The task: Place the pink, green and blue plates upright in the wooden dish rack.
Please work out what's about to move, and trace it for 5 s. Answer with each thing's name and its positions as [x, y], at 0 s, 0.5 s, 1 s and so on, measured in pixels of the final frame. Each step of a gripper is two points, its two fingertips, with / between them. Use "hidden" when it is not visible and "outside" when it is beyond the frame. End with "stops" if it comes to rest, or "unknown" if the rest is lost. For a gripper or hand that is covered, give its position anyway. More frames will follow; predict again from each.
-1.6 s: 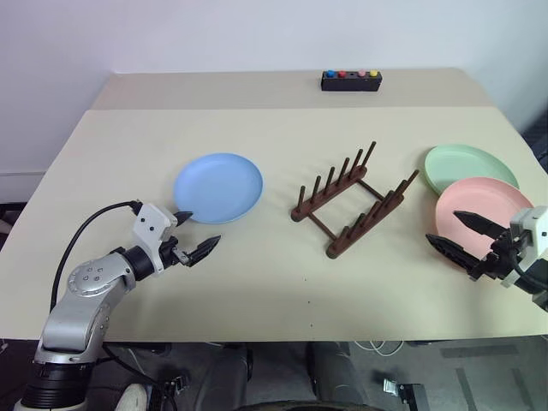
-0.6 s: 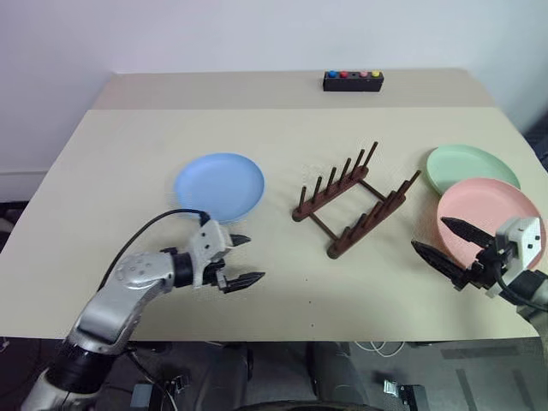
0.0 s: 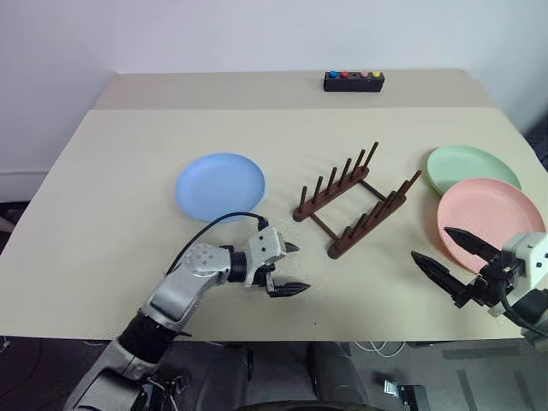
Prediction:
wooden dish rack: [353, 205] [358, 206] [363, 206] [369, 204] [356, 211] [368, 222] [371, 223] [371, 223] [371, 223] [370, 221] [365, 210]
left gripper: [300, 249]/[311, 286] [316, 241]/[333, 276] [330, 236]/[350, 264] [337, 241]/[346, 250] [315, 242]/[319, 253] [316, 245]/[320, 260] [318, 244]/[320, 263] [317, 237]/[320, 274] [302, 265]/[304, 277] [322, 266]/[324, 271] [324, 248]/[326, 253]
right gripper: [444, 228]/[411, 251] [428, 240]/[397, 267] [416, 248]/[386, 278] [415, 243]/[384, 274] [411, 250]/[382, 280] [409, 254]/[380, 285] [409, 254]/[380, 284] [410, 255]/[382, 285] [420, 277]/[414, 282] [420, 263]/[417, 265] [413, 243]/[410, 245]

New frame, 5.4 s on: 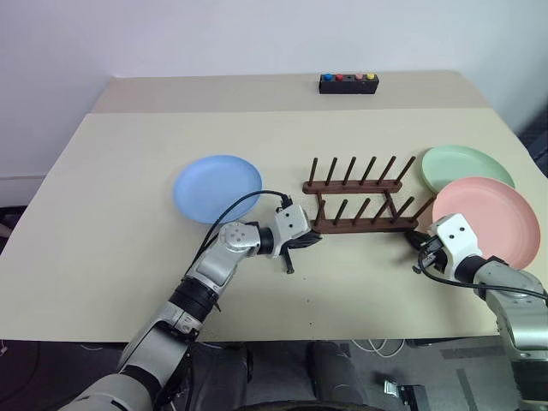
pink plate: [490, 226] [490, 226] [490, 226] [492, 225] [503, 173] [487, 63] [437, 106] [433, 121] [435, 130] [439, 139] [439, 163]
left gripper: [320, 234]/[323, 238] [317, 237]/[319, 242] [311, 262]/[312, 267] [313, 260]/[315, 265] [318, 254]/[319, 259] [316, 243]/[317, 247] [303, 237]/[305, 242] [303, 233]/[305, 238] stops
right gripper: [407, 230]/[404, 233] [420, 234]/[410, 240] [465, 234]/[432, 255] [463, 241]/[449, 247] [477, 199]/[462, 204] [486, 110]/[465, 115] [453, 122]/[443, 125] [451, 134]/[442, 136] [454, 141]/[445, 144] [459, 148]/[450, 151] [467, 155]/[450, 158]

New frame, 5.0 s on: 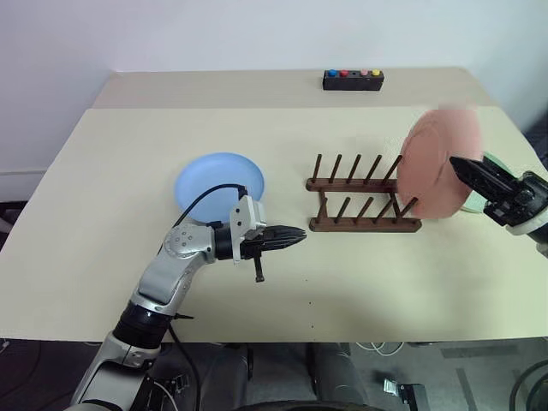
green plate: [471, 180] [471, 180] [471, 180] [470, 178] [495, 176] [526, 44] [422, 34] [389, 102] [392, 120] [391, 134] [389, 144]
right gripper: [467, 155]/[450, 158] [482, 149]/[463, 159] [513, 191]/[472, 215] [474, 199]/[457, 212] [481, 208]/[473, 214] [513, 92]/[496, 98] [426, 92]/[402, 100] [400, 144]/[384, 149] [401, 153]/[386, 158] [400, 164]/[386, 169] [399, 171]/[385, 177]

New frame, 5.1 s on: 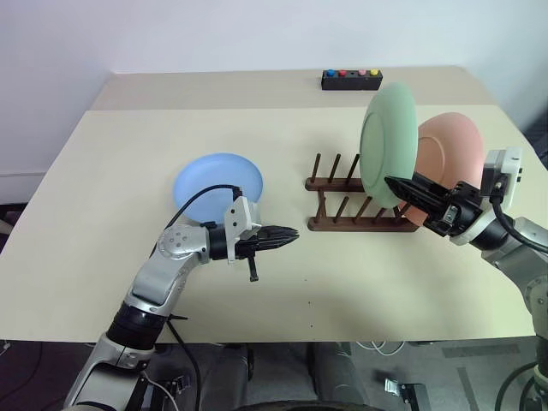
green plate: [389, 146] [387, 170] stops
blue plate: [218, 188] [218, 188] [218, 188] [218, 188] [218, 188] [222, 183] [249, 147] [299, 88] [331, 84] [326, 83] [323, 63]
left gripper: [298, 231]/[300, 236] [298, 231]/[300, 236] [297, 230]/[299, 235] [232, 200]/[247, 201] [172, 175]/[198, 173] [186, 182]/[198, 178] [203, 137]/[209, 134] [240, 76]/[246, 72] [266, 59]/[277, 55] [221, 45]/[258, 39] [141, 82]/[182, 81]
right gripper: [399, 172]/[384, 178] [407, 161]/[375, 189] [421, 144]/[390, 178] [380, 155]/[359, 204] [336, 171]/[326, 231] [329, 178]/[317, 236] [334, 163]/[320, 217] [326, 130]/[316, 175] [312, 153]/[312, 163] [312, 152]/[313, 158] [311, 133]/[310, 140]

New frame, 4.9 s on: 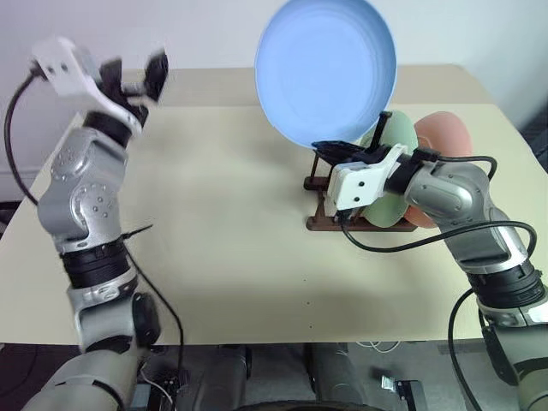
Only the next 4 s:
blue plate: [326, 73] [312, 21] [325, 90] [331, 116] [333, 129] [335, 142] [341, 169] stops
left gripper: [120, 58]/[164, 51] [224, 175]/[252, 201] [256, 202]/[274, 238] [264, 209]/[280, 246] [264, 208]/[281, 246] stops
right gripper: [312, 144]/[313, 150] [310, 90]/[296, 100] [336, 111]/[325, 115] [343, 124]/[333, 127] [345, 135]/[335, 138] [347, 146]/[337, 149] [361, 153]/[334, 156] [367, 146]/[341, 158] [390, 129]/[364, 151]

